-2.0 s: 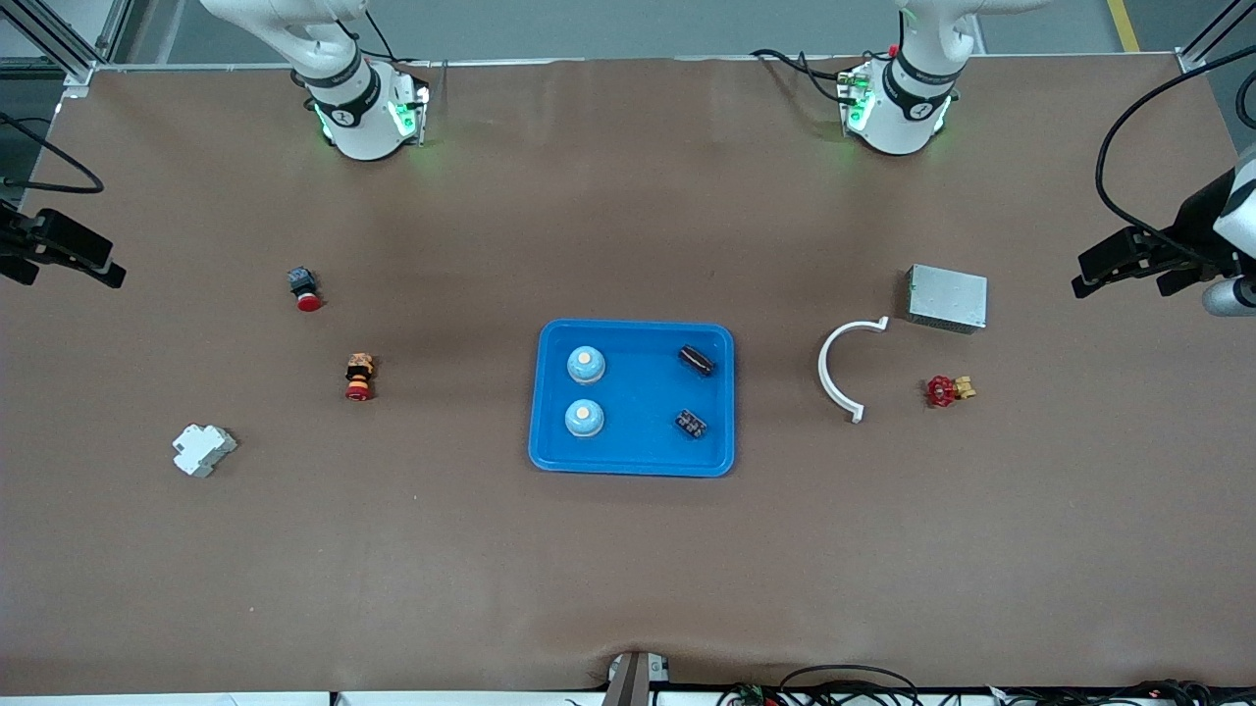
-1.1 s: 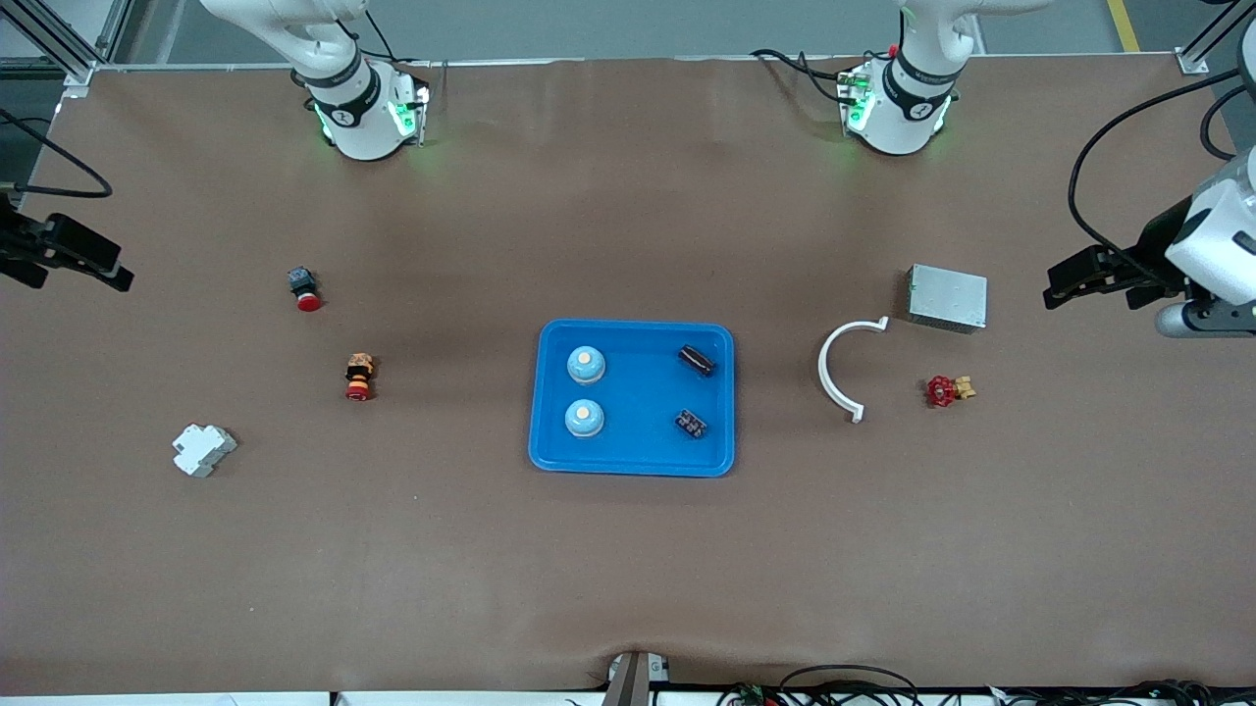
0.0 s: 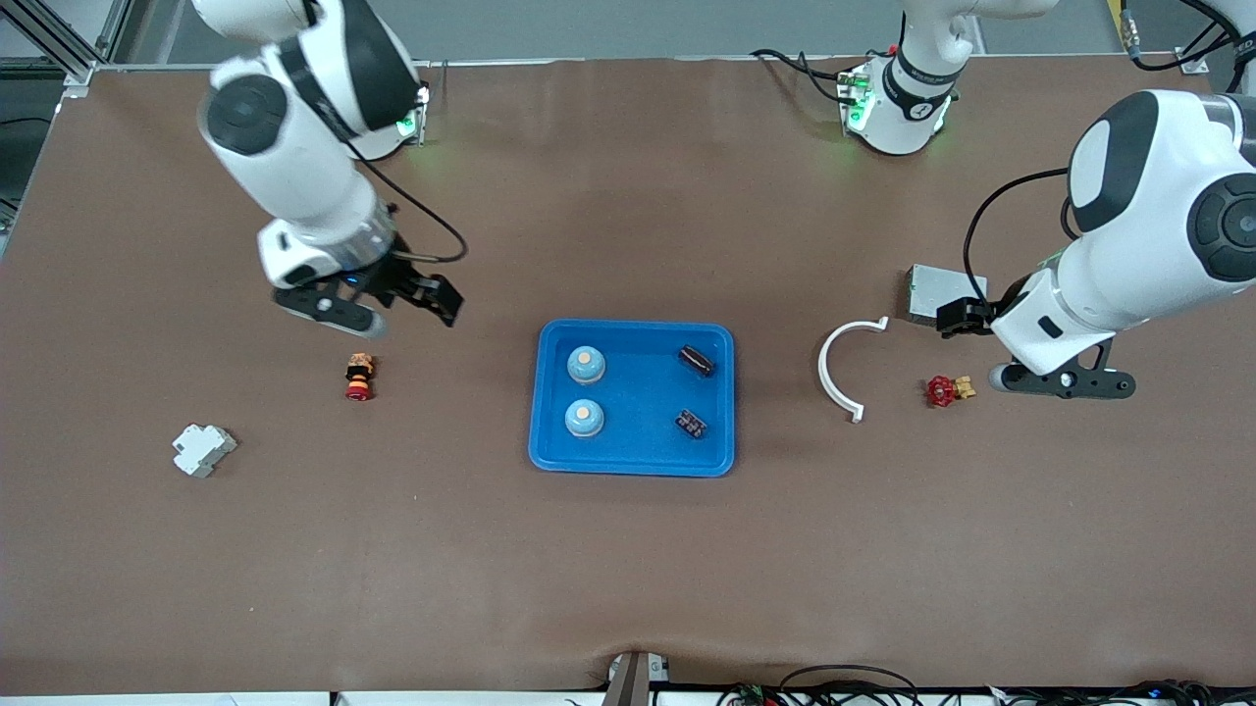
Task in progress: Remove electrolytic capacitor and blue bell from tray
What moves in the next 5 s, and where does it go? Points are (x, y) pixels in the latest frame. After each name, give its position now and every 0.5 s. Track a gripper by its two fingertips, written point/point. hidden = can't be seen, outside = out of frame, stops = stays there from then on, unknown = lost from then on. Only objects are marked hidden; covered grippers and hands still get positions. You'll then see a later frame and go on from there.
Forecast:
blue bell: (585, 365) (585, 365) (585, 365) (585, 365) (585, 365) (585, 365) (582, 367) (579, 369) (486, 386) (333, 397) (270, 393)
robot's left gripper: (946, 332)/(1018, 337) (948, 338)/(1018, 342) (919, 341)/(982, 329) (866, 332)/(927, 312) (776, 366)/(828, 336) (745, 415)/(784, 375) (716, 432)/(749, 390) (679, 439)/(710, 399) (678, 449)/(708, 409) stops
robot's right gripper: (393, 302)/(450, 320) (503, 330)/(555, 349) (548, 352)/(596, 370) (551, 356)/(598, 373) (559, 354)/(605, 371) (562, 354)/(608, 370) (571, 360)/(602, 371) (572, 363)/(603, 374) (470, 379)/(509, 386) (290, 397)/(332, 392) (241, 395)/(278, 386)

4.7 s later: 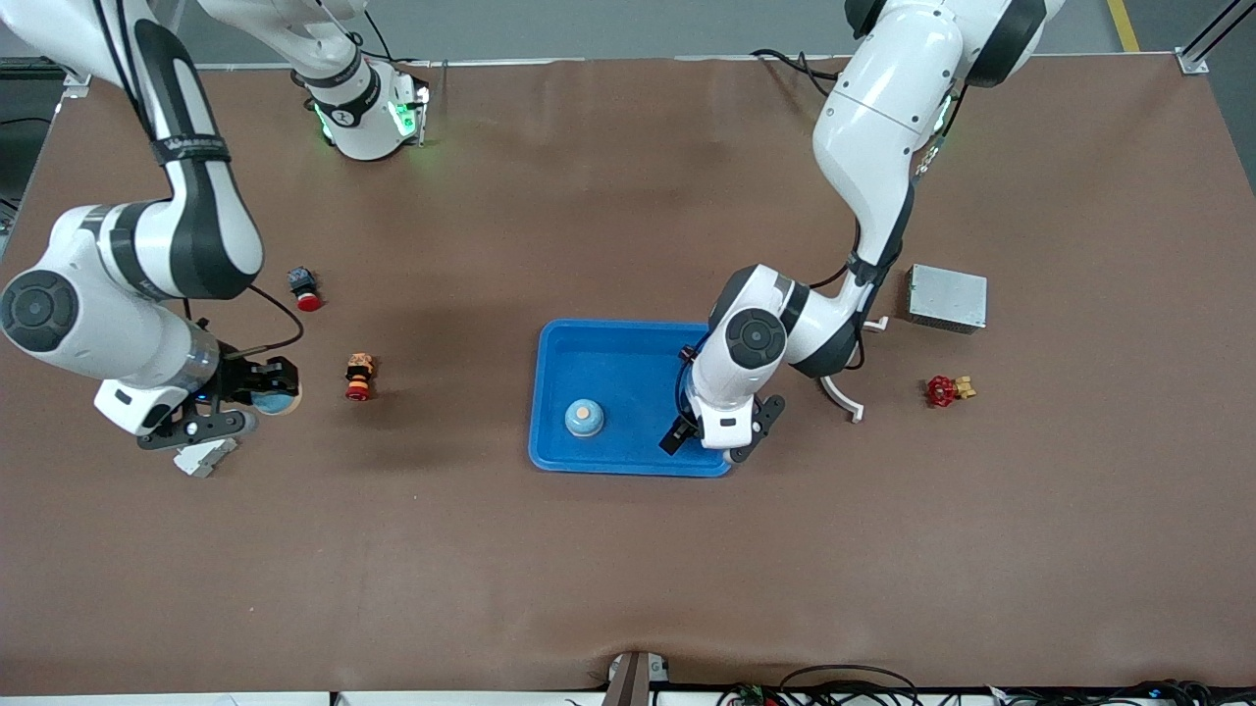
black electrolytic capacitor with grey markings: (691, 424) (691, 424) (691, 424) (691, 424) (687, 427) (684, 432) (716, 421) (770, 401) (821, 383) (857, 392) (892, 402)
robot's left gripper: (671, 444)/(701, 406) (672, 443)/(702, 405) (673, 442)/(703, 405) (672, 442)/(702, 406) (676, 435)/(693, 415) (679, 434)/(690, 420) (687, 433)/(698, 419) (744, 410)/(759, 396) (825, 383)/(843, 373) (905, 382)/(924, 376) (920, 406)/(938, 402)
robot's right gripper: (252, 397)/(292, 389) (243, 392)/(278, 383) (255, 395)/(289, 386) (266, 397)/(299, 389) (267, 393)/(299, 385) (269, 395)/(302, 388) (257, 399)/(307, 386) (266, 387)/(324, 377) (416, 358)/(473, 365) (504, 358)/(556, 374) (542, 386)/(591, 406)

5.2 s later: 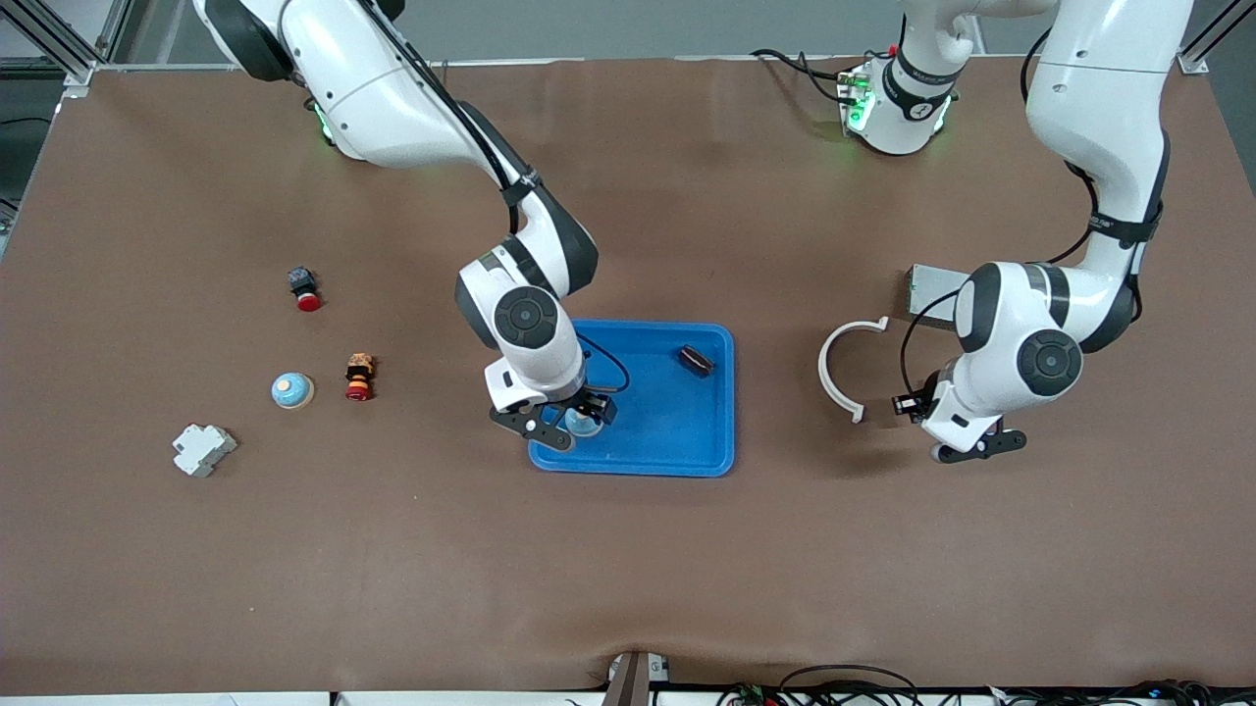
blue bell: (583, 418) (583, 418) (583, 418) (583, 418) (583, 418) (568, 424) (431, 461) (304, 478) (272, 476) (264, 471) (255, 465)
robot's left gripper: (904, 408)/(922, 404) (892, 407)/(910, 403) (887, 408)/(904, 404) (884, 409)/(901, 405) (873, 413)/(915, 403) (867, 417)/(915, 403) (857, 414)/(905, 394) (811, 410)/(855, 381) (761, 399)/(801, 365) (718, 390)/(752, 350) (685, 378)/(717, 337)
robot's right gripper: (549, 398)/(597, 418) (563, 399)/(610, 419) (563, 401)/(610, 420) (561, 403)/(607, 422) (570, 408)/(600, 421) (557, 405)/(590, 420) (416, 451)/(456, 455) (259, 479)/(299, 472) (246, 477)/(282, 467) (239, 470)/(273, 458) (234, 466)/(267, 454)

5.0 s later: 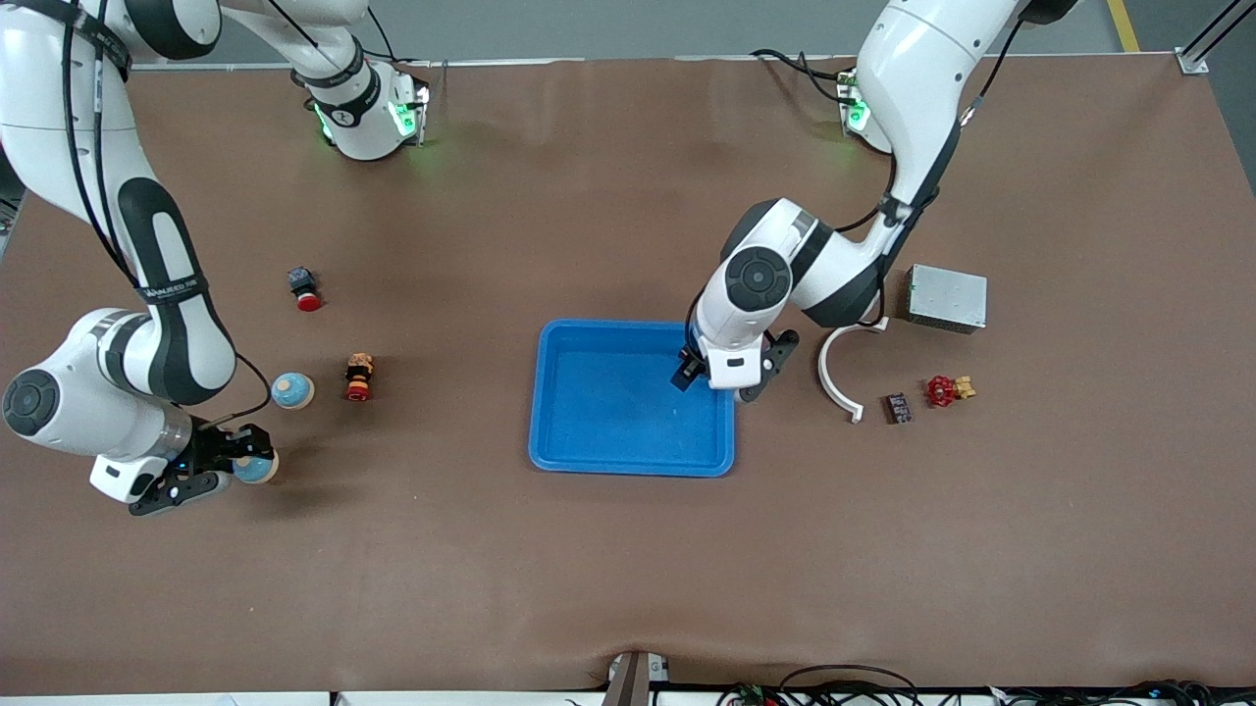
dark brown electrolytic capacitor: (697, 361) hidden hidden hidden (683, 380) (682, 384) (700, 392) (783, 389) (908, 374) (1012, 363) (1034, 376)
robot's left gripper: (685, 378)/(716, 338) (686, 388)/(717, 350) (673, 388)/(704, 350) (674, 385)/(704, 348) (677, 386)/(702, 354) (681, 380)/(692, 367) (697, 391)/(707, 376) (778, 388)/(793, 375) (903, 375)/(921, 366) (1005, 369)/(1025, 364) (1031, 383)/(1051, 380)
robot's right gripper: (234, 466)/(267, 454) (242, 465)/(276, 453) (246, 464)/(280, 452) (249, 466)/(282, 454) (249, 466)/(284, 454) (234, 469)/(284, 450) (220, 443)/(278, 426) (183, 397)/(247, 384) (117, 366)/(190, 356) (52, 314)/(134, 313) (42, 301)/(125, 301)

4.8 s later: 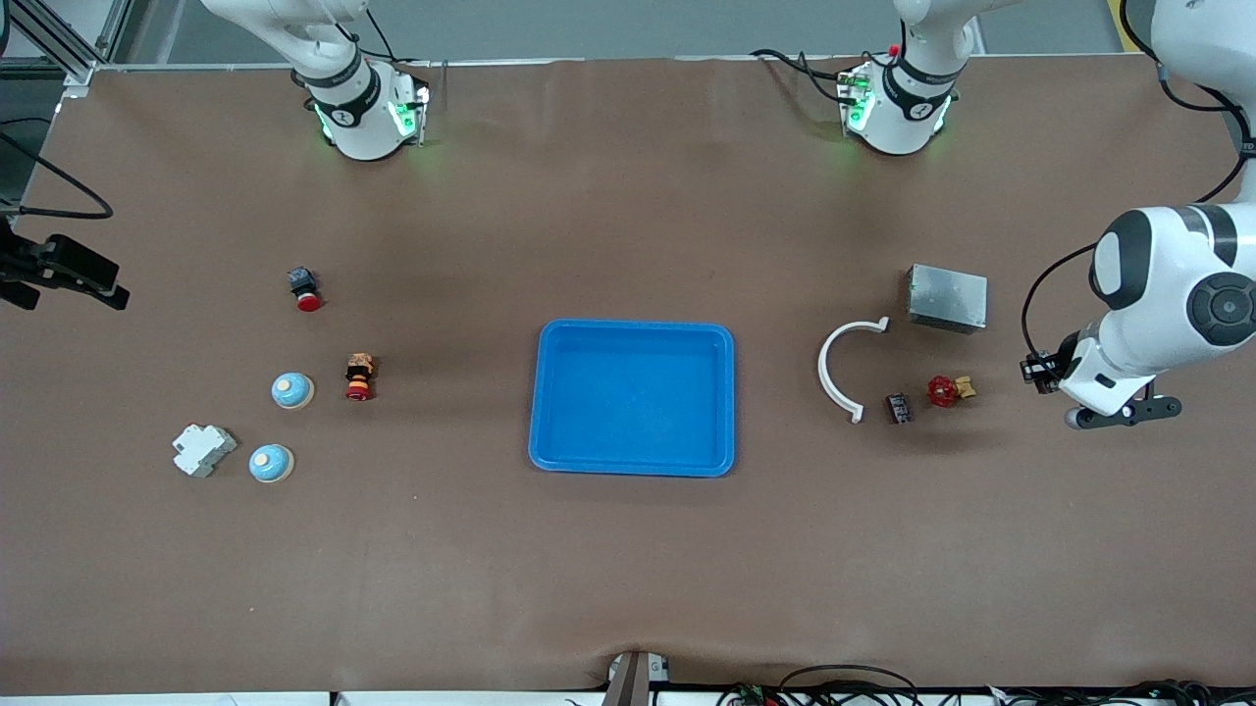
dark brown electrolytic capacitor: (1036, 371) (1030, 384) (1012, 392) (1001, 396) stops
robot's left gripper: (1030, 377)/(1050, 374) (1026, 391)/(1046, 389) (1005, 399)/(1024, 397) (996, 402)/(1014, 400) (993, 401)/(1011, 399) (982, 401)/(1023, 398) (982, 404)/(1033, 399) (1013, 389)/(1069, 382) (1053, 362)/(1116, 351) (1098, 326)/(1168, 314) (1137, 285)/(1210, 272)
robot's right gripper: (39, 302)/(122, 302) (43, 301)/(126, 301) (41, 296)/(124, 296) (48, 281)/(127, 284) (47, 280)/(127, 283) (54, 281)/(132, 284) (60, 278)/(136, 281) (60, 276)/(134, 279) (51, 268)/(127, 271) stops

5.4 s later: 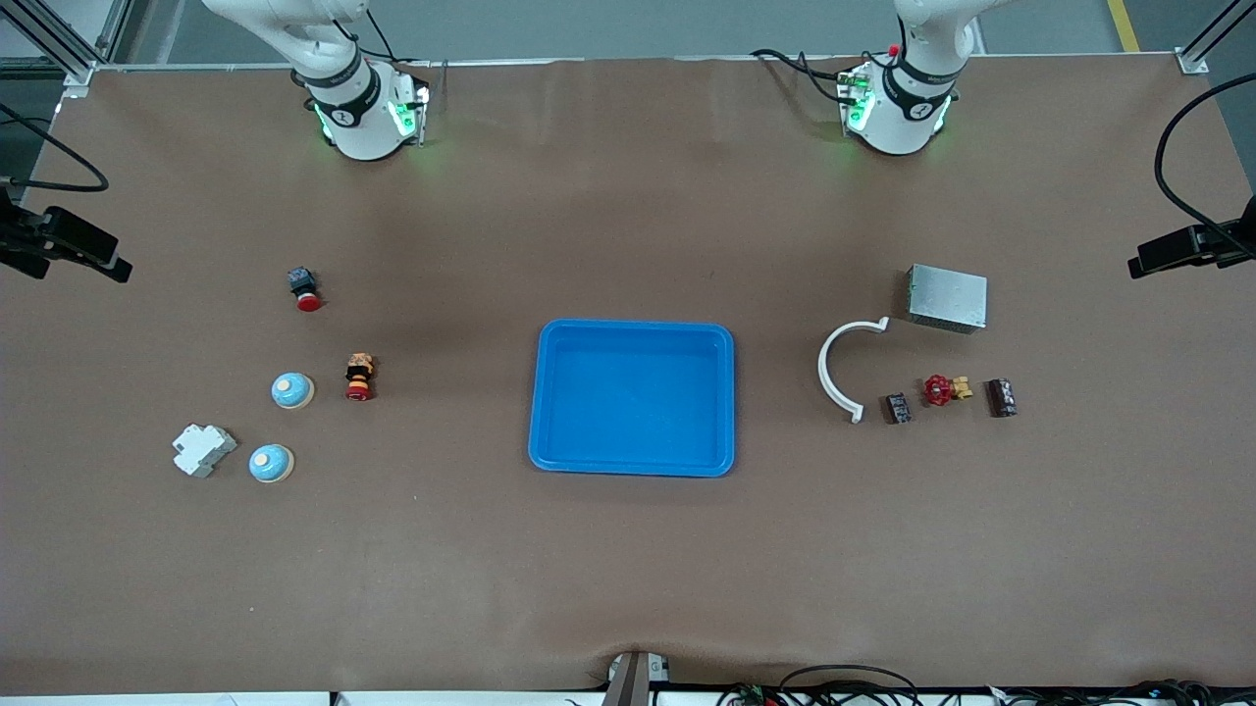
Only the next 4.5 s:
robot's left gripper: (1134, 271)/(1213, 260) (1122, 265)/(1197, 258) (1100, 271)/(1179, 268) (1117, 286)/(1199, 281) (1093, 293)/(1174, 291) (1135, 299)/(1217, 290) (1124, 314)/(1206, 307) (1100, 321)/(1183, 317) (1104, 321)/(1188, 317) (1108, 317)/(1192, 312)

